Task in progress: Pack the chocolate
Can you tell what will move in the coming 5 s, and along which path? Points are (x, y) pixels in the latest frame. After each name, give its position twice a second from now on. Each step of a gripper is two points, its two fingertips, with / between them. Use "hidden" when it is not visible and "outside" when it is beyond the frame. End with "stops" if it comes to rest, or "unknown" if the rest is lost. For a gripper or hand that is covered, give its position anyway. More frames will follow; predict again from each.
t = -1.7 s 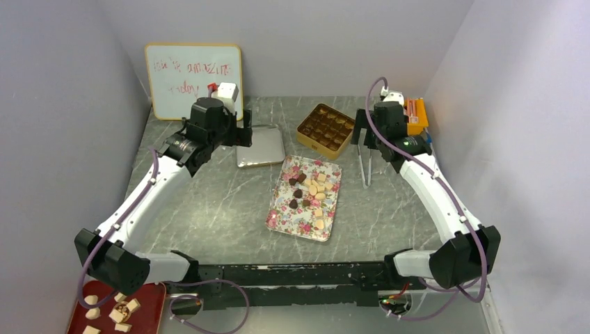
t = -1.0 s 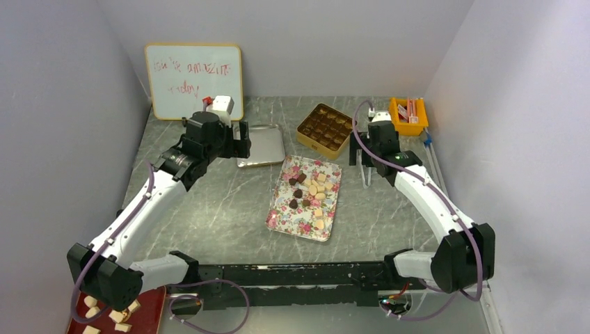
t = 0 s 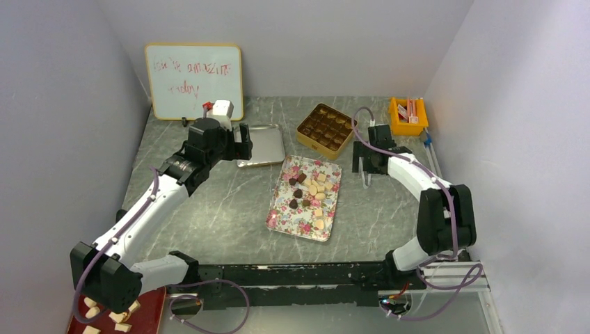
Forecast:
metal tongs: (365, 166) (365, 166) (365, 166) (365, 167) (364, 168) (361, 170) (350, 181) (337, 204) (330, 214) (327, 219) (327, 222)
robot's right gripper: (358, 169)/(383, 170) (355, 167)/(379, 168) (354, 169)/(376, 170) (356, 167)/(371, 168) (361, 169)/(368, 170) (361, 169)/(368, 169) (344, 178)/(352, 178) (333, 209)/(343, 208) (327, 219)/(337, 217) (323, 224)/(334, 221) (323, 225)/(335, 222)

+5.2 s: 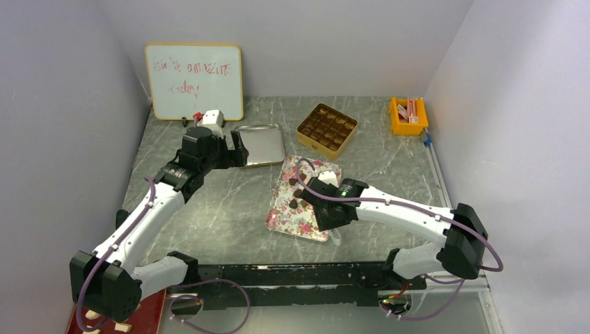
metal tongs: (327, 223) (328, 225) (323, 204) (326, 179) (336, 150) (343, 134) (347, 129) (350, 125) stops
robot's right gripper: (324, 226)/(336, 223) (326, 227)/(336, 224) (316, 212)/(325, 210) (315, 192)/(325, 190) (338, 155)/(348, 154) (345, 137)/(354, 137) (348, 135)/(357, 135) stops

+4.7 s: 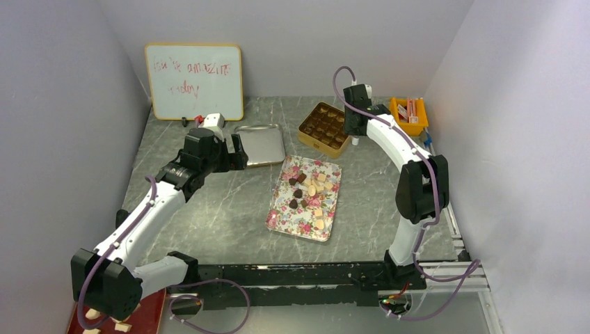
metal tongs: (354, 125) (354, 126) (354, 126) (354, 124) (354, 124) (354, 124) (345, 148) (335, 174) (329, 193) (333, 198) (335, 202)
robot's right gripper: (352, 132)/(360, 132) (351, 134)/(360, 135) (351, 134)/(360, 135) (351, 132)/(360, 132) (350, 131)/(360, 132) (351, 132)/(360, 132) (342, 132)/(350, 132) (326, 178)/(335, 176) (326, 199)/(335, 197) (330, 203)/(340, 201) (331, 206)/(342, 204)

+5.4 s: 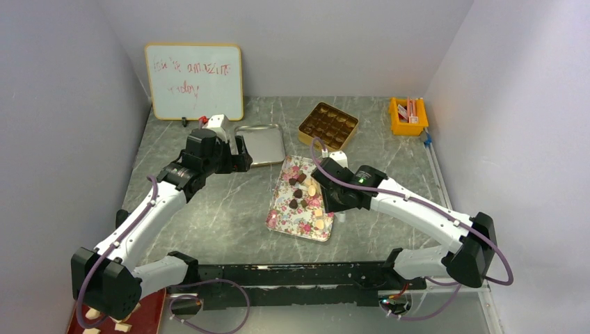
metal tongs: (333, 201) (331, 201) (329, 201) (329, 201) (328, 195) (328, 175) (335, 148) (341, 128) (344, 118) stops
robot's right gripper: (330, 206)/(340, 204) (327, 206)/(338, 203) (326, 206)/(336, 204) (326, 206)/(335, 204) (325, 199)/(334, 197) (320, 179)/(330, 178) (335, 150)/(344, 149) (338, 135)/(347, 135) (342, 124)/(351, 124) stops

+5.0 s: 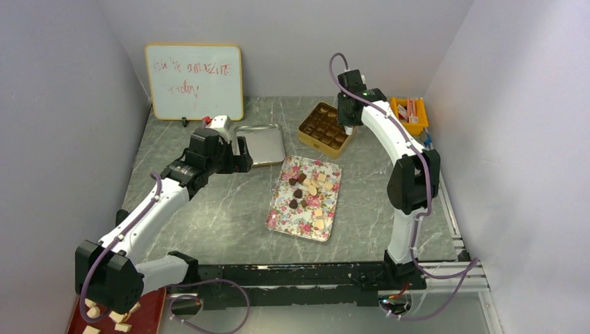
metal tongs: (348, 115) (348, 116) (346, 117) (338, 138) (330, 186) (328, 215) (327, 224) (329, 226) stops
robot's right gripper: (344, 124)/(352, 124) (343, 125)/(353, 125) (344, 124)/(352, 124) (326, 140)/(334, 139) (330, 197)/(338, 195) (328, 223)/(336, 221) (329, 230)/(337, 228) (329, 232)/(340, 230) (327, 232)/(338, 230) (324, 232)/(335, 230) (323, 232)/(333, 229)

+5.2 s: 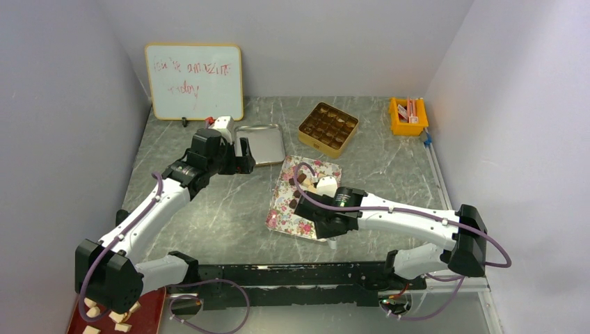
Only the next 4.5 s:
metal tongs: (325, 228) (315, 211) (326, 163) (330, 120) (334, 110) (334, 111) (336, 112) (339, 114) (334, 145) (329, 186)
robot's right gripper: (323, 231)/(333, 229) (313, 216)/(323, 214) (325, 159)/(335, 159) (327, 123)/(335, 123) (333, 117)/(341, 117) (332, 120)/(339, 120) (333, 121)/(342, 121) (335, 118)/(343, 118) (328, 148)/(336, 146) (327, 198)/(336, 195)

